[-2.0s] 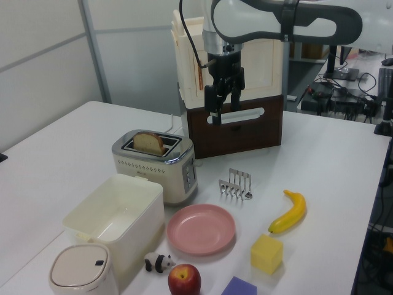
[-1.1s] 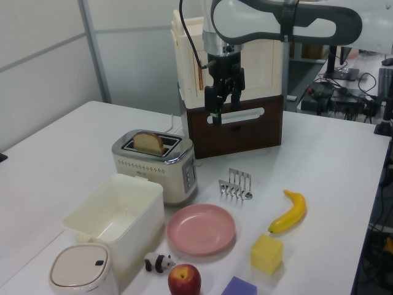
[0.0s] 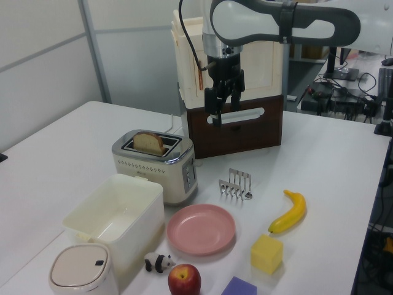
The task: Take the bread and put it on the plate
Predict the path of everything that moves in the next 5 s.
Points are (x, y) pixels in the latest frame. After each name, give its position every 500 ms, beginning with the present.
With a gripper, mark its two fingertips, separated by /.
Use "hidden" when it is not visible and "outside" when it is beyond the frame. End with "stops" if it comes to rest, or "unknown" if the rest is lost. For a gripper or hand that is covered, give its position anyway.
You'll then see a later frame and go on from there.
gripper: (235, 111)/(218, 126) (234, 114)/(217, 129) (214, 115)/(197, 127) (202, 113)/(184, 125) (187, 129)/(171, 142) (179, 125)/(163, 138) (175, 128)/(159, 141) (170, 128)/(155, 141) (170, 136)/(157, 149) (163, 141)/(158, 146) (161, 143)/(160, 145)

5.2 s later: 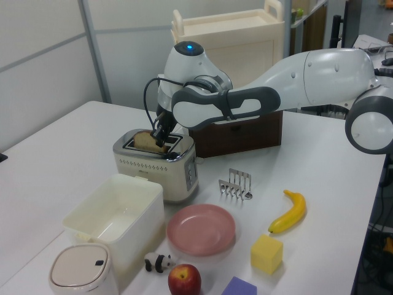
slice of bread: (151, 152) (149, 144) (143, 129) (139, 109) (155, 109) (181, 115) (197, 136) (201, 157) (202, 177) (203, 190) (202, 197)
gripper: (161, 143)/(160, 145) (160, 140)/(158, 141) (154, 119)/(152, 120) (150, 93)/(148, 94) (165, 101)/(163, 103) (197, 96)/(195, 97) (206, 121)/(205, 122) (207, 139)/(206, 140) (207, 162)/(206, 164) (206, 172)/(205, 174) (204, 179)/(203, 181)

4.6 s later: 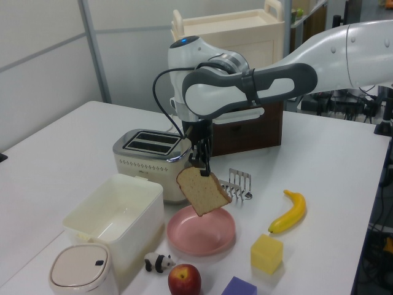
slice of bread: (203, 191) (201, 198) (199, 202) (198, 203) (199, 210) (193, 239) (191, 245) stops
gripper: (206, 173)/(205, 175) (204, 180)/(203, 182) (202, 183)/(201, 185) (200, 185)/(199, 187) (202, 181)/(197, 191) (203, 172)/(194, 194) (204, 171)/(194, 193) (208, 159)/(197, 180) (212, 137)/(199, 157) (229, 104)/(211, 118) (232, 101)/(212, 113)

